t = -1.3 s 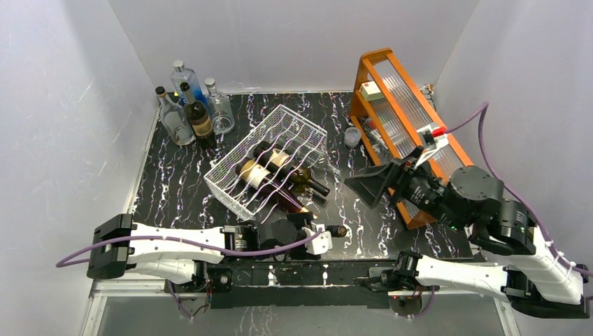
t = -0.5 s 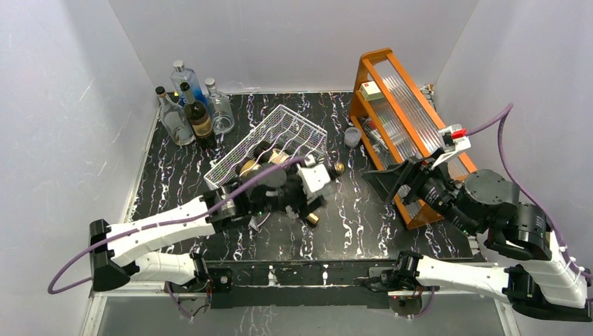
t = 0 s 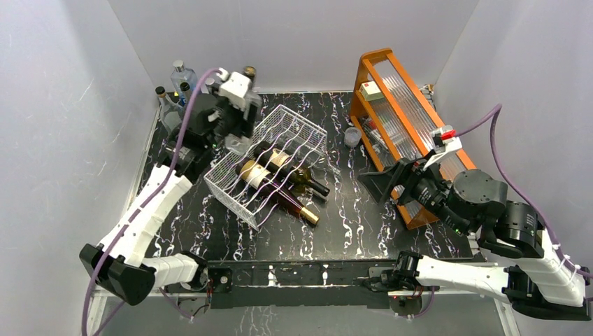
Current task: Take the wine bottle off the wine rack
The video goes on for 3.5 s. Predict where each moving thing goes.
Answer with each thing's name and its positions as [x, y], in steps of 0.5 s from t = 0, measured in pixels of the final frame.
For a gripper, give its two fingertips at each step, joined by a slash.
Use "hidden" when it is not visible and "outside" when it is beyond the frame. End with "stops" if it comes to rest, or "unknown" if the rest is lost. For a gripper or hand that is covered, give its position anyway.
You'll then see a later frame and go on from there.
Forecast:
clear glass bottle with dark cap: [242, 117] [181, 130] [176, 143] [175, 142] [179, 138] [181, 138] [181, 138] hidden
robot's left gripper: [237, 103]/[257, 113] [159, 119]/[180, 114] [163, 135]/[182, 130] [162, 132]/[180, 128] [166, 129]/[188, 125] [160, 114]/[188, 108] [197, 97]/[227, 98] [243, 109]/[269, 123]
robot's right gripper: [358, 174]/[383, 167] [336, 181]/[362, 172] [318, 187]/[344, 177] [303, 191]/[329, 179] [297, 196]/[322, 184] [300, 208]/[325, 197] [308, 212]/[333, 204] [315, 191]/[339, 187]

